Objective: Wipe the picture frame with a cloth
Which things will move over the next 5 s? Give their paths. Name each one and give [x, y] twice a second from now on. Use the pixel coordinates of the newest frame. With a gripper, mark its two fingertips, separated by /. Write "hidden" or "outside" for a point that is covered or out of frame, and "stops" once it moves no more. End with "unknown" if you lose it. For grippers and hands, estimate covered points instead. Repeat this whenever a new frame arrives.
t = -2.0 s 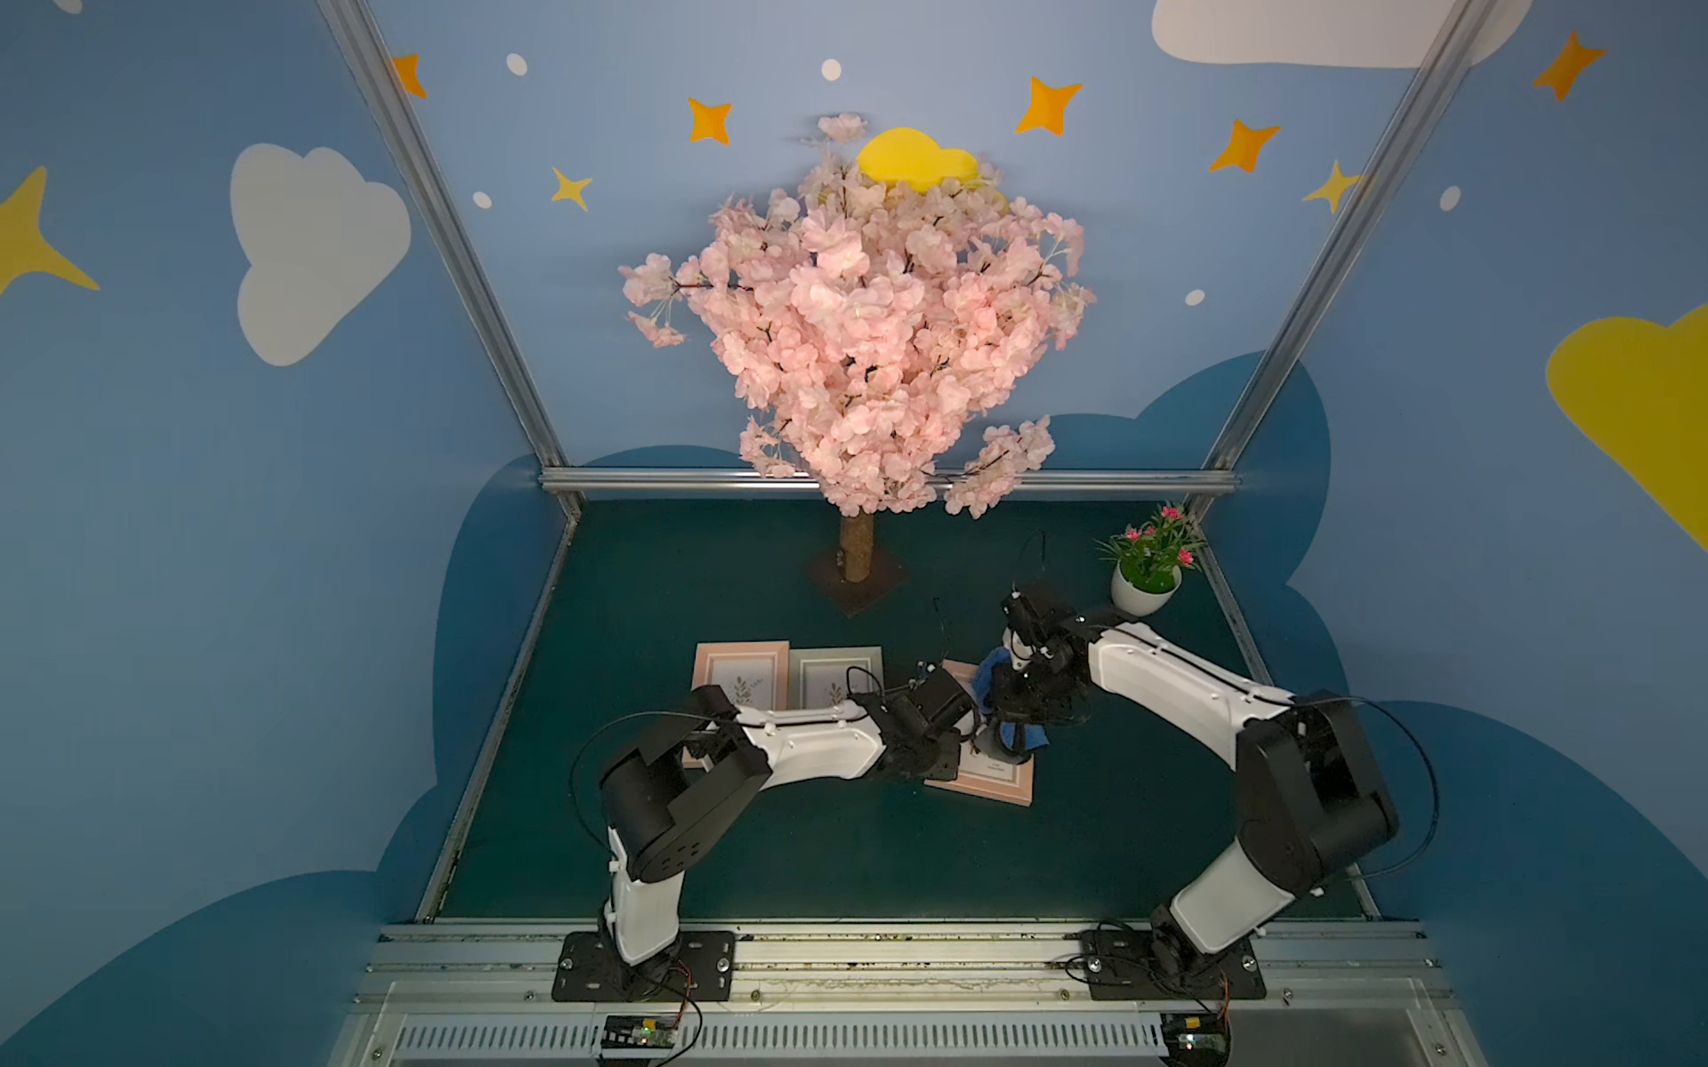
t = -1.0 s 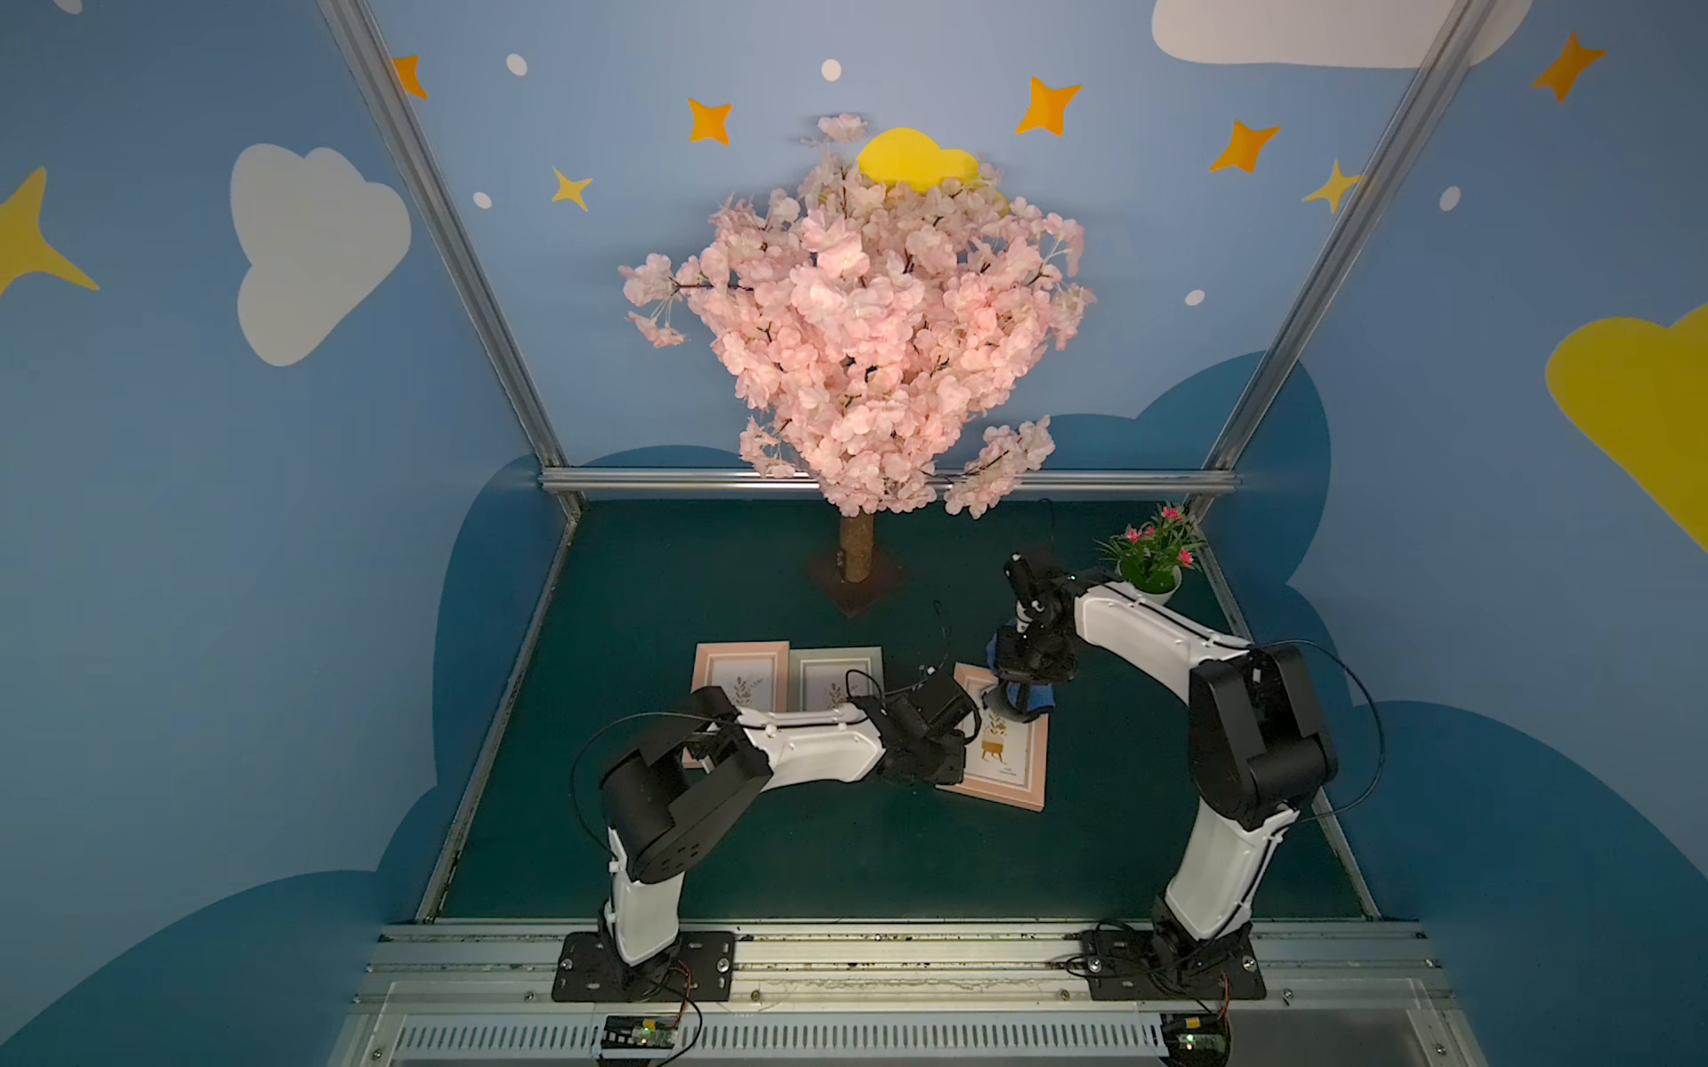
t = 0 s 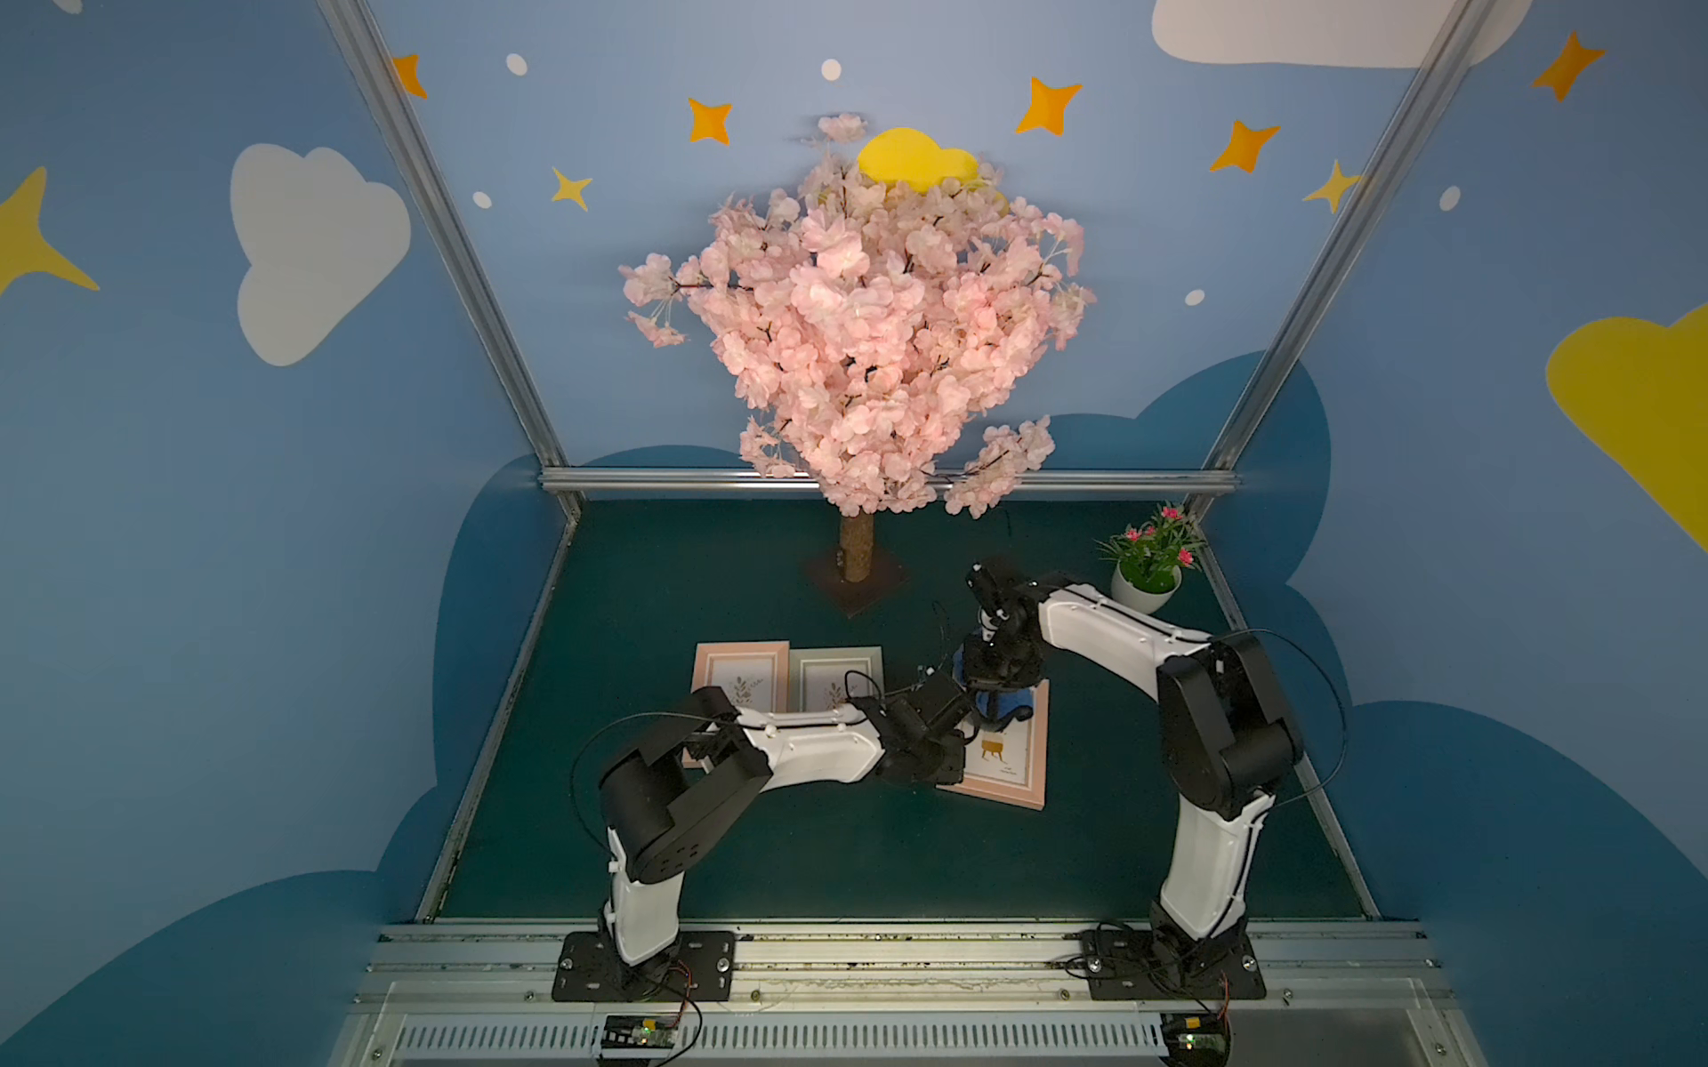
blue cloth: [993, 686] [1035, 691] [1034, 699] [1033, 719] [1029, 744] [1010, 731] [999, 716] [1014, 715] [1019, 728] [1020, 742] [1017, 750]
right gripper: [985, 699]/[998, 704] [1028, 702]/[1041, 707] [1024, 712]/[1037, 717] [1022, 732]/[1035, 738] [1018, 758]/[1031, 763] [1002, 746]/[1015, 751] [994, 732]/[1007, 737] [1007, 730]/[1020, 735] [1011, 746]/[1024, 751] [1014, 761]/[1027, 766] [1010, 767]/[1023, 773]

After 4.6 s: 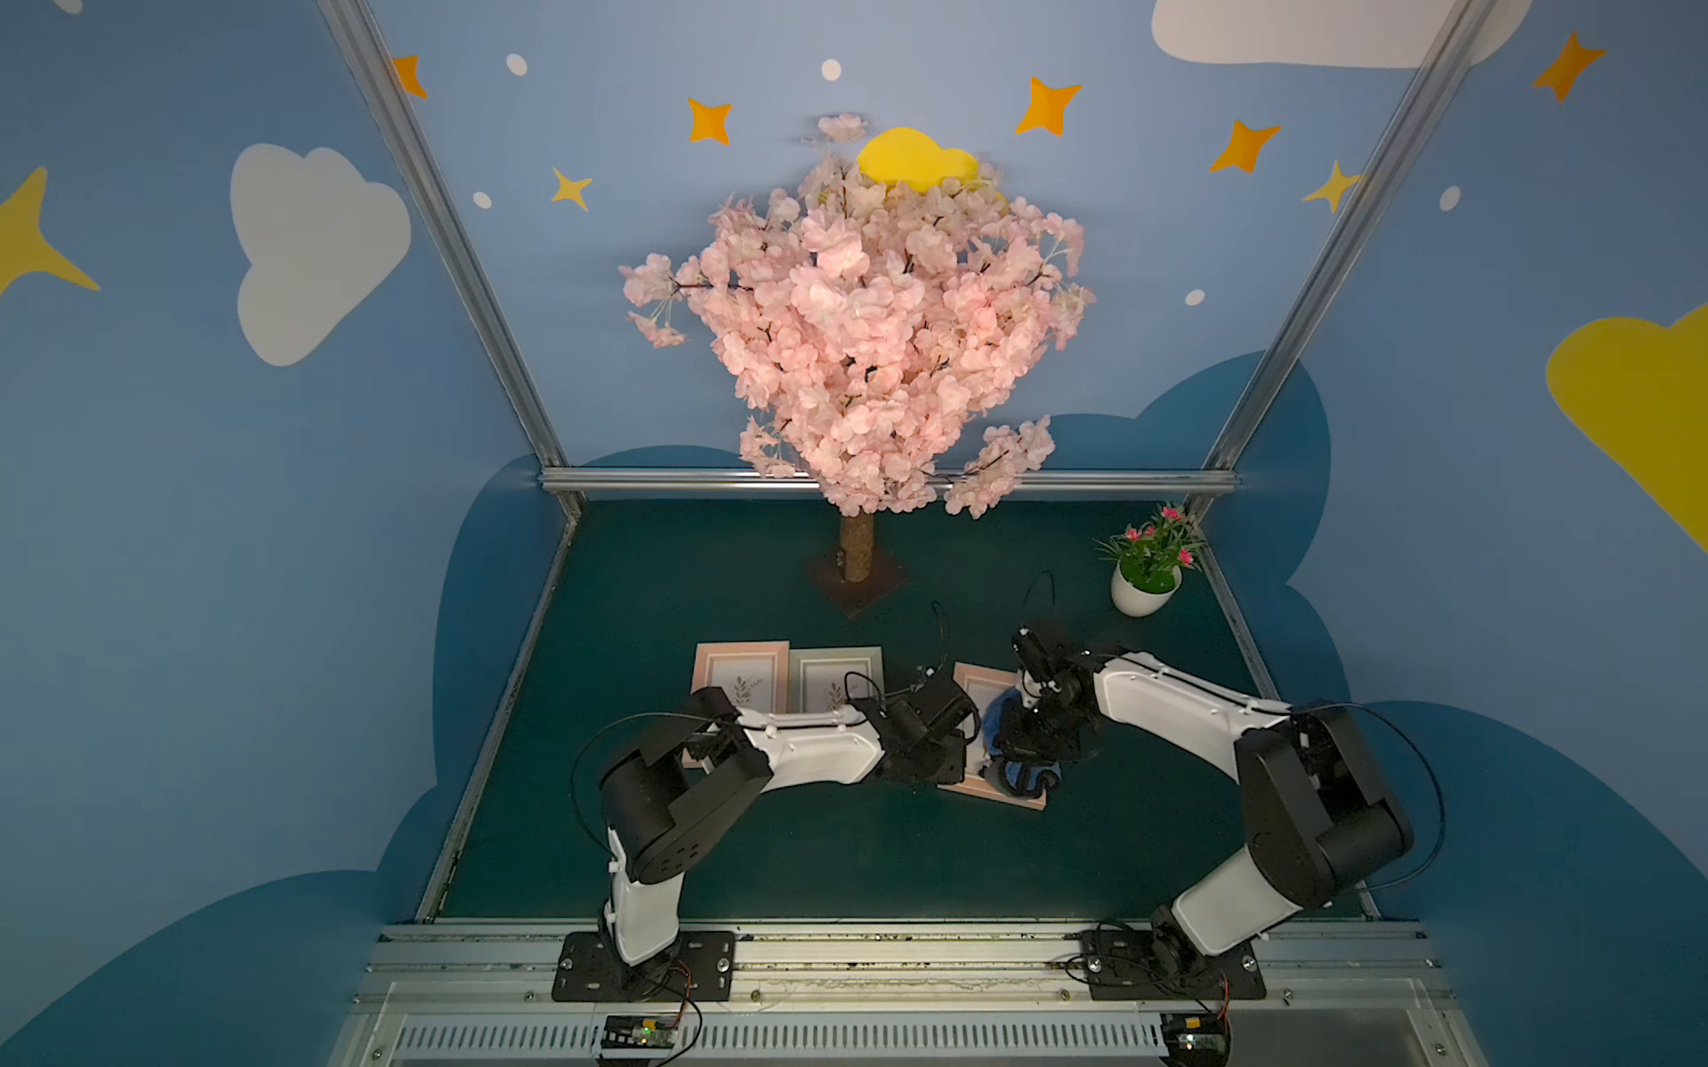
blue cloth: [1020, 744] [1016, 751] [1013, 758] [1018, 758] [1029, 754] [1029, 728] [1028, 752] [1022, 723] [1020, 694] [1014, 710] [1033, 699]
right gripper: [1014, 763]/[1028, 768] [1009, 768]/[1022, 774] [1003, 774]/[1016, 779] [1007, 774]/[1021, 779] [1018, 770]/[1031, 775] [1016, 742]/[1029, 748] [1017, 771]/[1030, 776] [1011, 739]/[1025, 744] [1009, 707]/[1022, 712] [1003, 723]/[1017, 728] [1022, 712]/[1035, 718]

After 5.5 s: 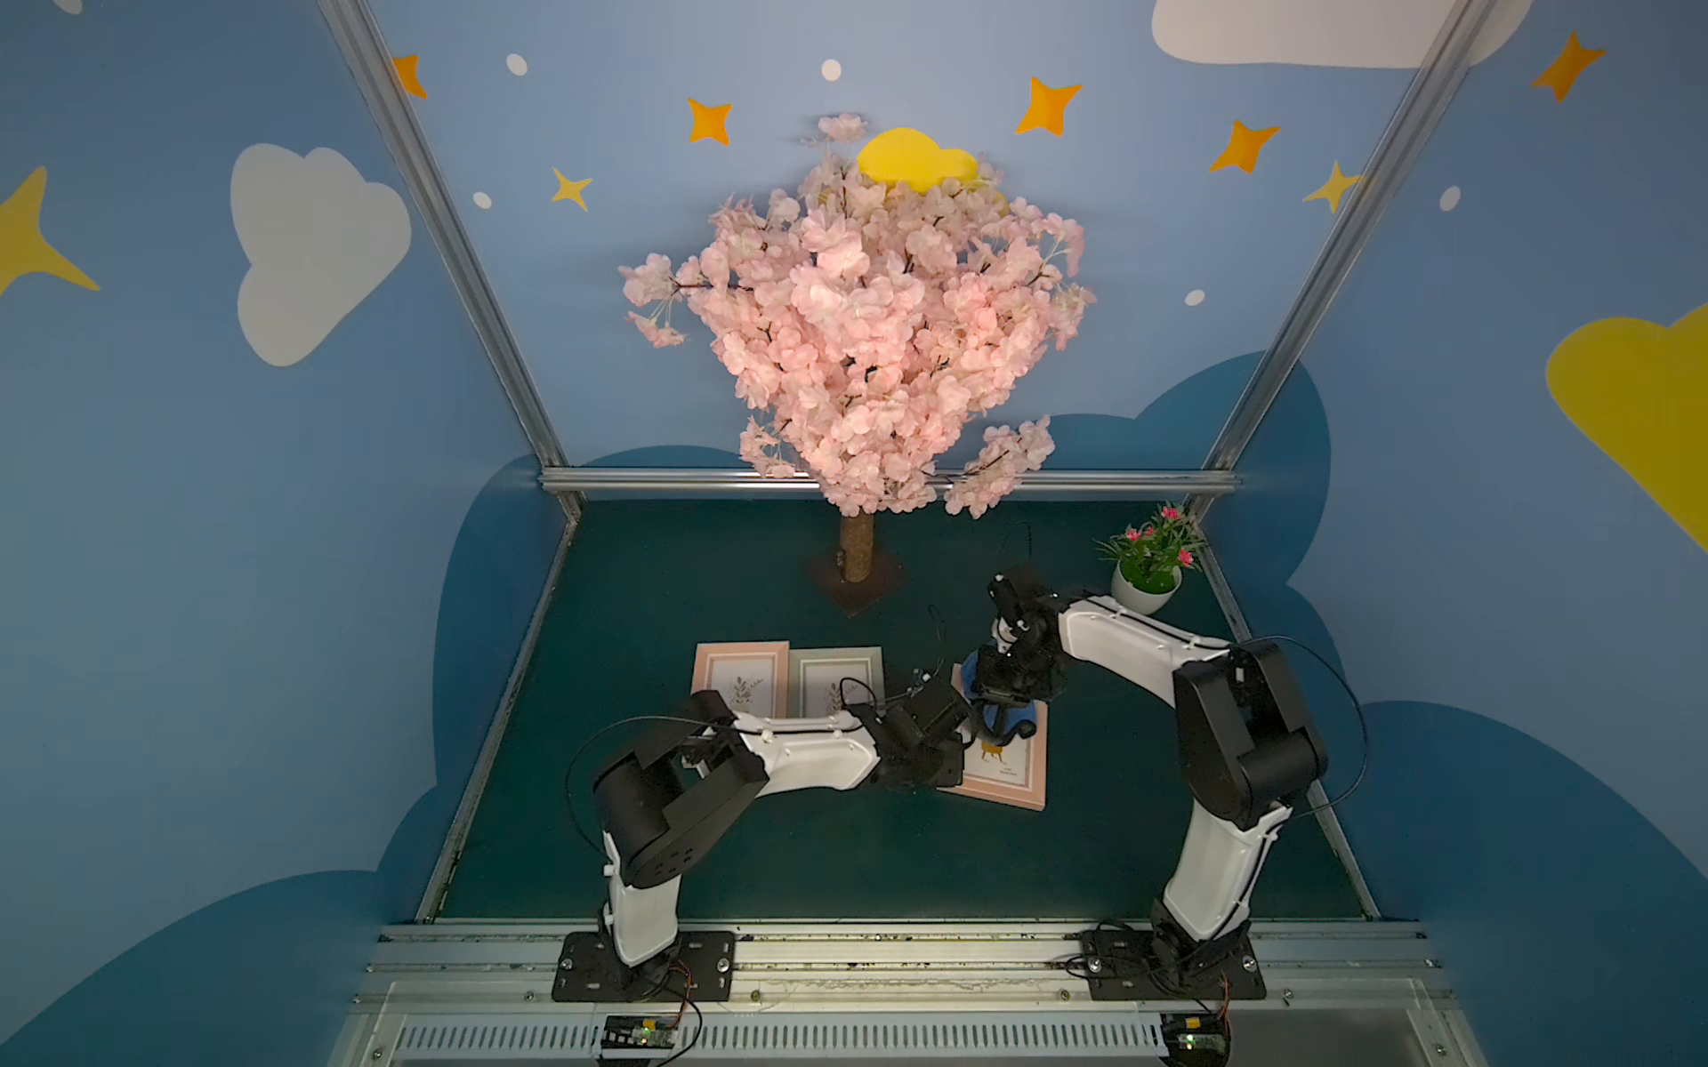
blue cloth: [998, 696] [1014, 741] [1002, 754] [1008, 755] [1013, 758] [1017, 752] [1019, 748] [1011, 733] [1011, 720] [992, 728] [969, 731]
left gripper: [958, 760]/[947, 771] [958, 760]/[947, 771] [956, 760]/[945, 771] [954, 761]/[944, 772] [952, 763]/[941, 774] [950, 763]/[939, 774] [950, 765]/[939, 776] [948, 767]/[937, 779] [957, 749]/[944, 775] [965, 742]/[943, 787] [987, 737]/[951, 783]
right gripper: [990, 707]/[1003, 712] [1006, 758]/[1019, 763] [992, 770]/[1005, 776] [1001, 773]/[1014, 778] [1002, 776]/[1015, 782] [1006, 768]/[1017, 776] [1006, 762]/[1019, 770] [998, 746]/[1009, 755] [998, 737]/[1005, 749] [987, 747]/[990, 758] [966, 757]/[969, 767]

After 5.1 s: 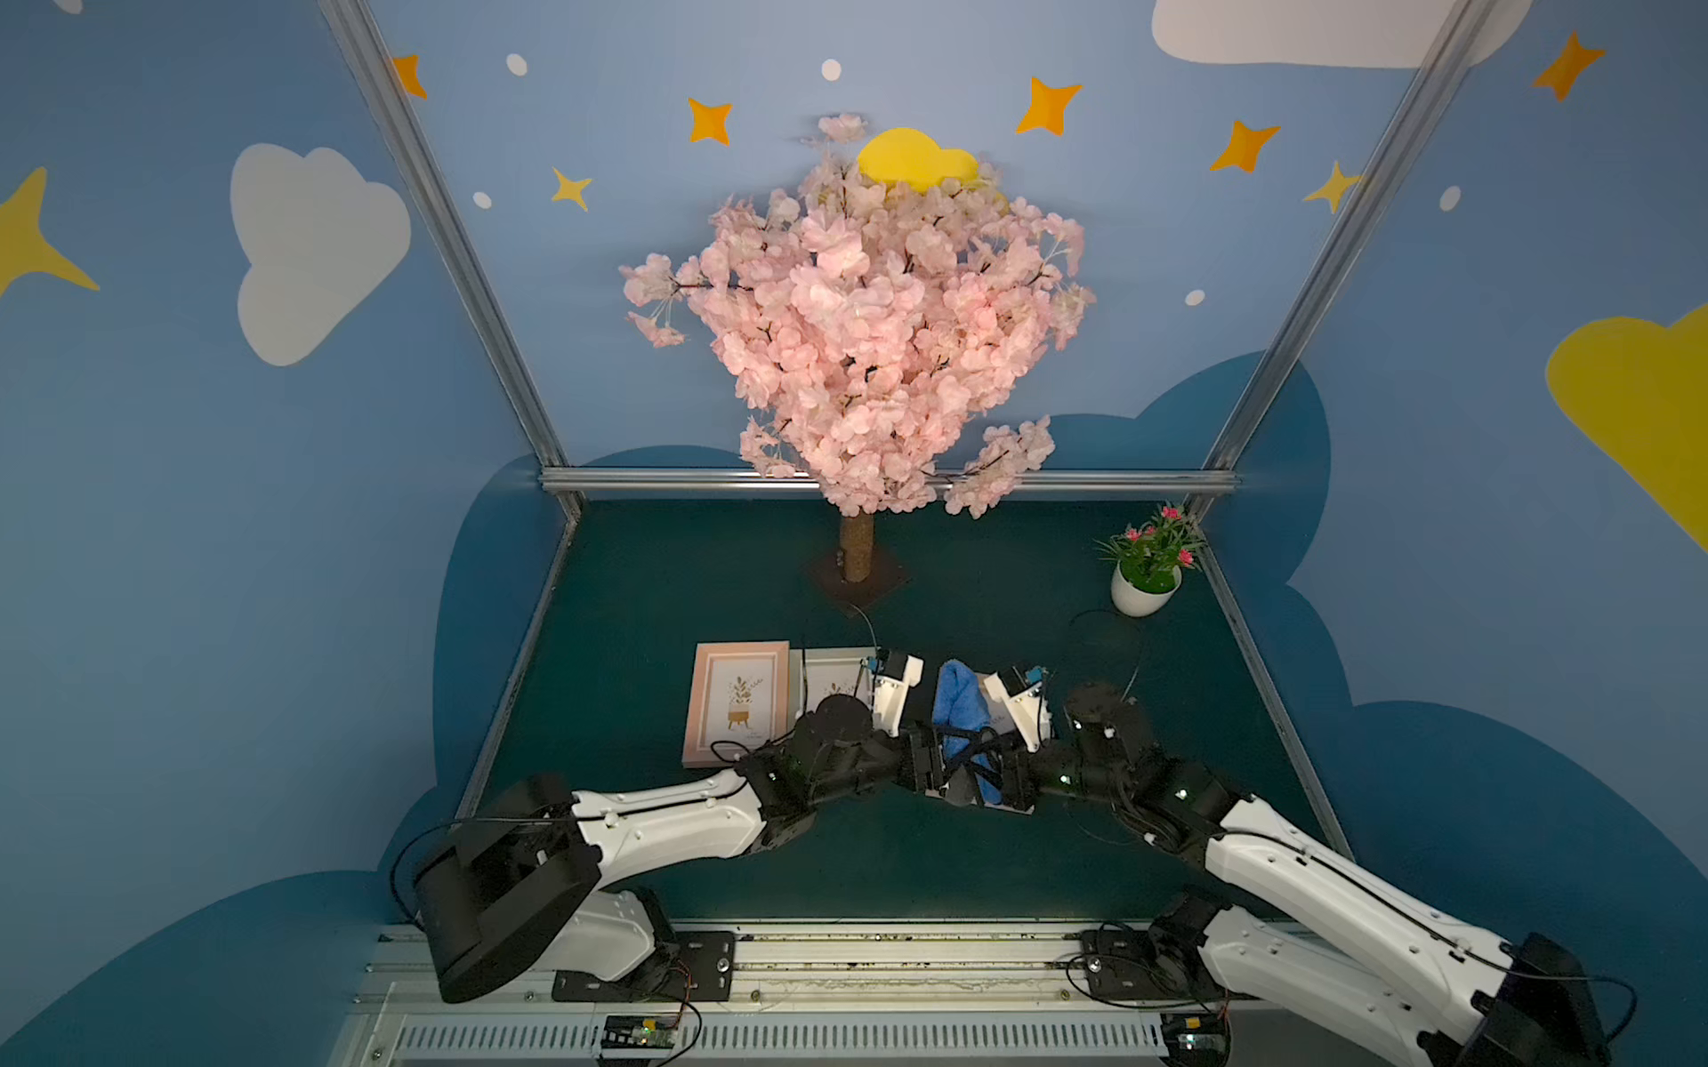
blue cloth: [966, 731] [963, 731] [923, 698] [937, 692] [943, 696] [947, 695] [952, 694] [942, 690] [938, 689] [931, 692] [923, 697]
left gripper: [990, 736]/[953, 782] [985, 731]/[974, 744] [950, 708]/[946, 721] [951, 715]/[939, 725] [953, 715]/[940, 723] [958, 714]/[944, 722] [962, 713]/[949, 721] [950, 705]/[937, 713] [946, 702]/[933, 710] [940, 705]/[926, 713] [933, 711]/[920, 719]
right gripper: [963, 758]/[966, 768] [971, 747]/[961, 776] [980, 756]/[1003, 795] [1016, 762]/[1017, 793] [1011, 757]/[1017, 779] stops

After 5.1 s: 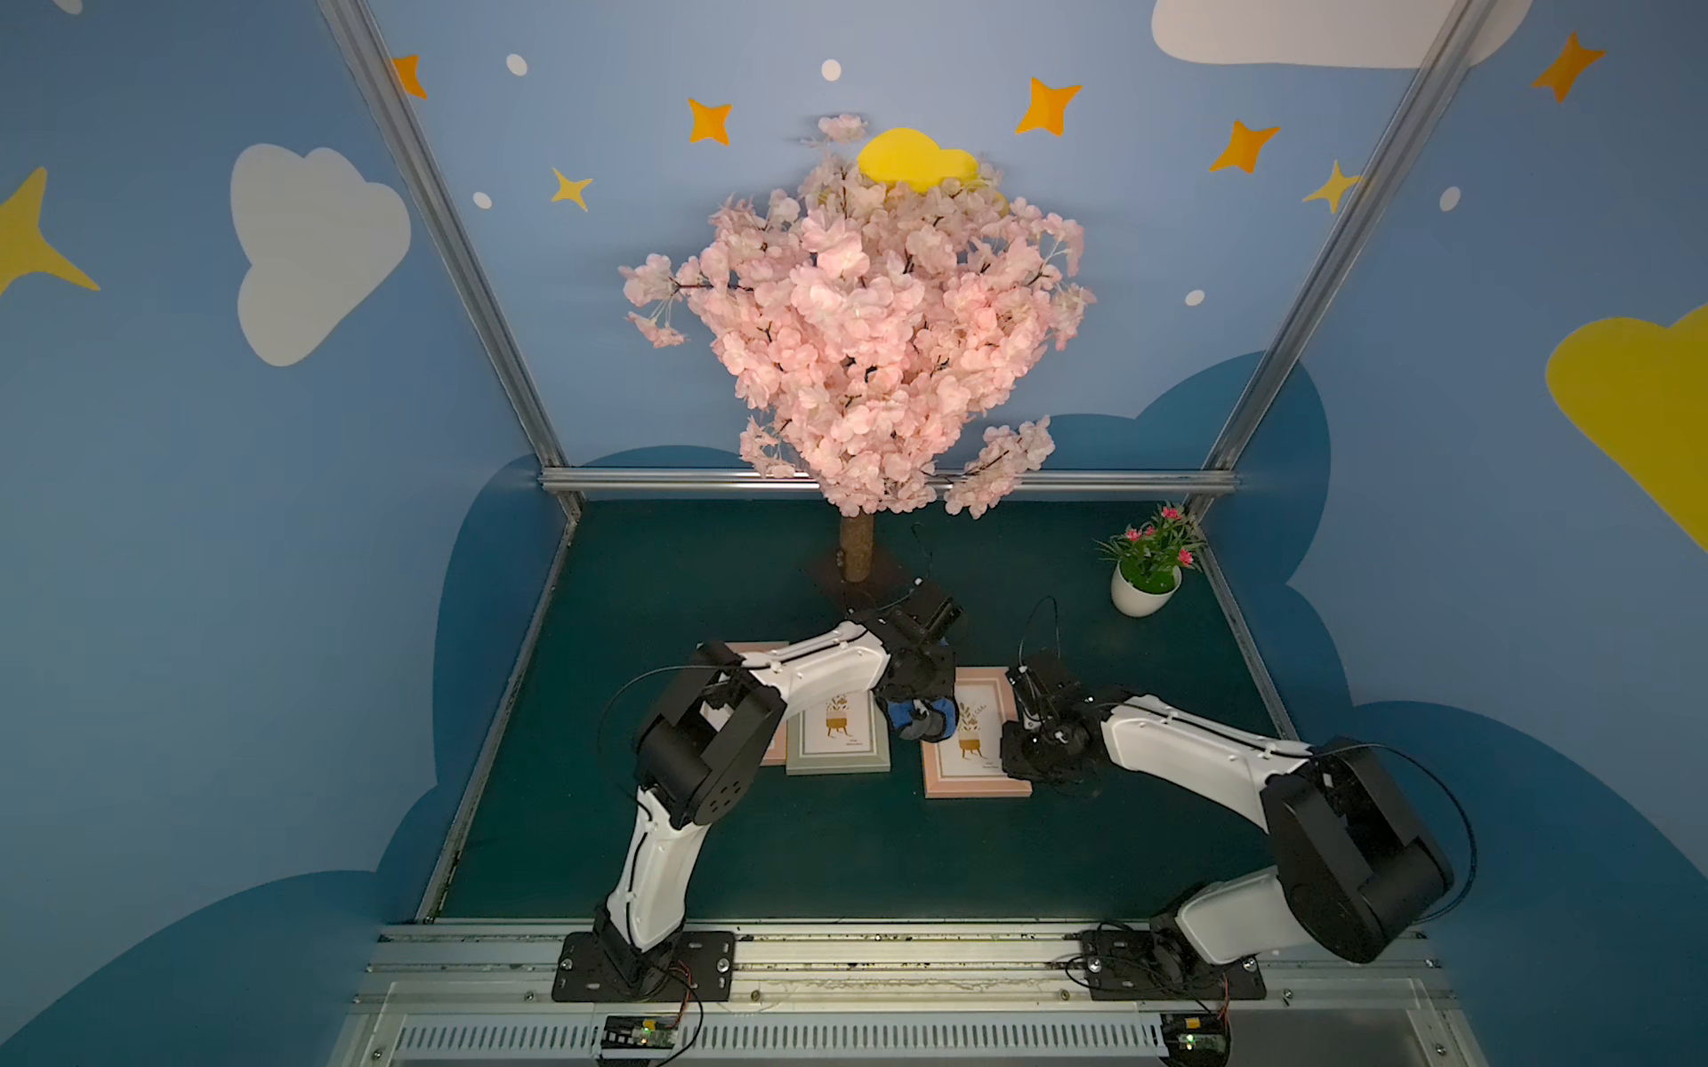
blue cloth: [921, 699] [934, 731] [947, 747] [951, 744] [955, 742] [953, 738] [950, 734] [958, 744] [958, 719] [954, 735] [952, 737]
left gripper: [931, 712]/[918, 720] [946, 744]/[933, 752] [961, 763]/[947, 771] [962, 759]/[949, 767] [963, 756]/[950, 764] [961, 751]/[948, 759] [958, 747]/[945, 755] [966, 755]/[953, 763] [968, 730]/[954, 738] [963, 749]/[950, 757] [962, 753]/[949, 761]

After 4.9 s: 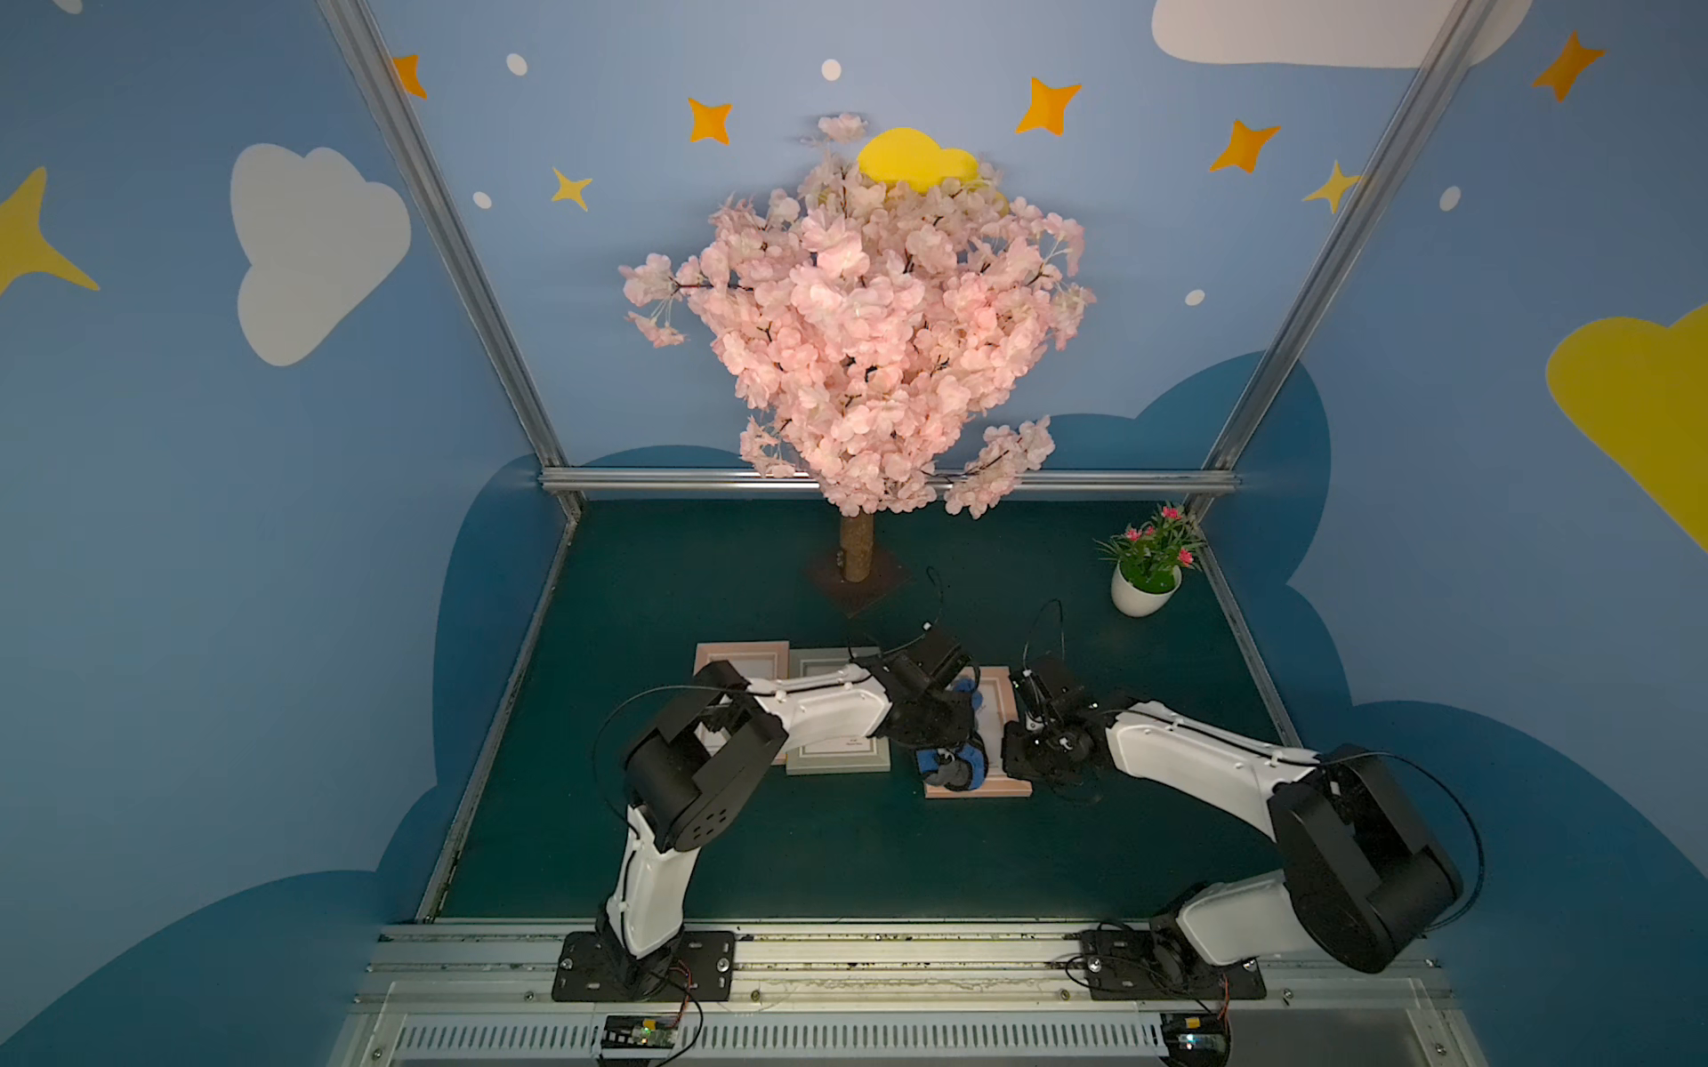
blue cloth: [950, 742] [958, 720] [950, 760] [942, 707] [945, 736] [941, 751] [945, 751] [942, 746] [920, 747] [910, 719] [921, 715]
left gripper: [961, 758]/[947, 766] [969, 734]/[955, 742] [958, 779]/[945, 787] [950, 718]/[937, 726] [953, 747]/[939, 755] [951, 765]/[938, 773] [955, 766]/[942, 774] [954, 758]/[941, 767] [936, 752]/[925, 763] [932, 713]/[927, 724] [945, 707]/[939, 718]
right gripper: [1009, 750]/[1014, 768] [1009, 750]/[1014, 768] [1009, 750]/[1014, 768] [1009, 750]/[1014, 768] [1006, 752]/[1011, 771] [1006, 752]/[1011, 771] [1006, 752]/[1011, 771] [1006, 752]/[1010, 772] [995, 750]/[1008, 775] [967, 750]/[1001, 784] [939, 771]/[982, 806]

